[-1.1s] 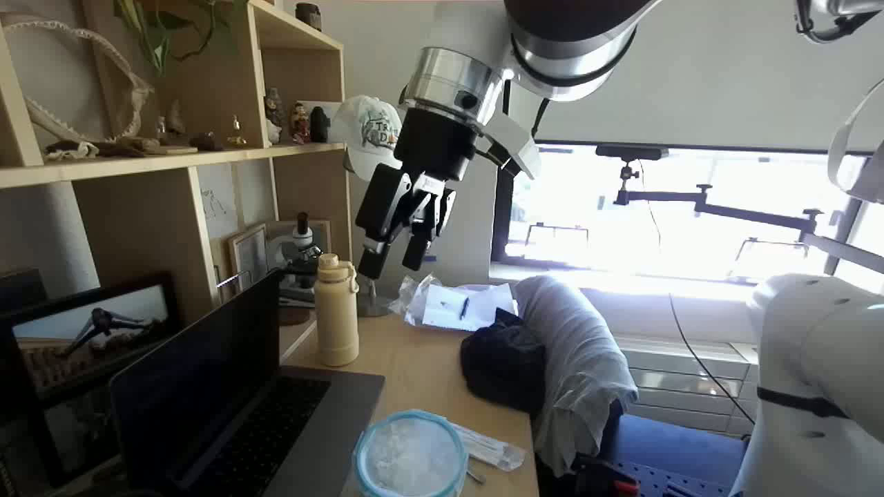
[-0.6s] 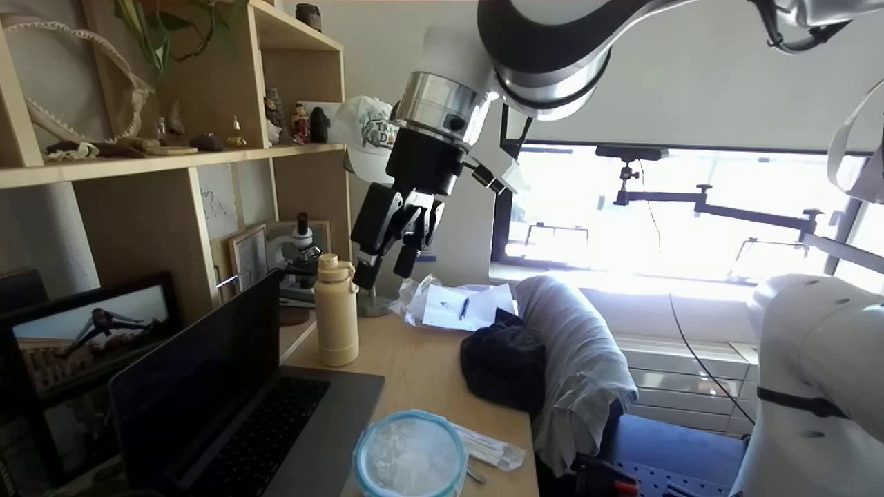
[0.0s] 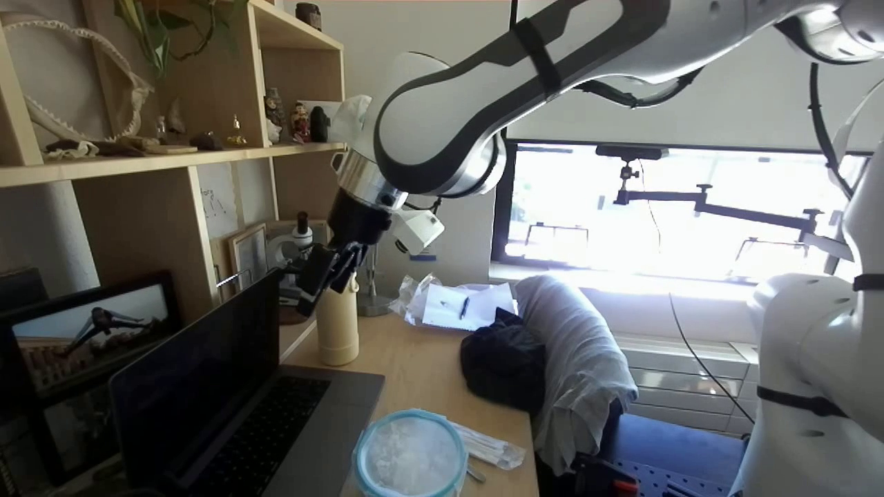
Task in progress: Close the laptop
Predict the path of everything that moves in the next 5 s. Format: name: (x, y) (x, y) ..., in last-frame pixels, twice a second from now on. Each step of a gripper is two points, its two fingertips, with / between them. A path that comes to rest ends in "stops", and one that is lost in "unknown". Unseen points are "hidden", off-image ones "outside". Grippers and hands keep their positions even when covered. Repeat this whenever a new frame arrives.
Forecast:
dark gray laptop: (240, 407) (240, 407) (240, 407) (240, 407) (240, 407) (242, 407) (246, 408) (254, 409) (268, 414) (275, 425) (281, 434)
gripper: (336, 289)/(307, 311) (272, 285)/(242, 314) (223, 283)/(191, 319) (193, 284)/(152, 317) (184, 301)/(138, 334) (183, 328)/(136, 364) (206, 336)/(161, 371) (229, 351)/(186, 387) (266, 371)/(223, 405) (295, 403)/(256, 442) (320, 434)/(284, 477)

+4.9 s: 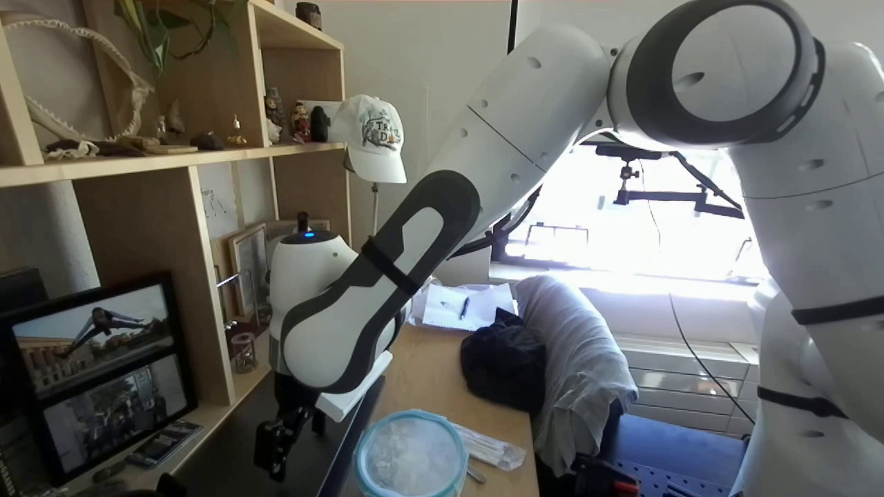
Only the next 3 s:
gripper: (317, 431)/(280, 473) (333, 451)/(299, 496) (334, 464)/outside (320, 411)/(286, 452) (322, 316)/(288, 347) (330, 253)/(292, 280) (333, 225)/(290, 248)

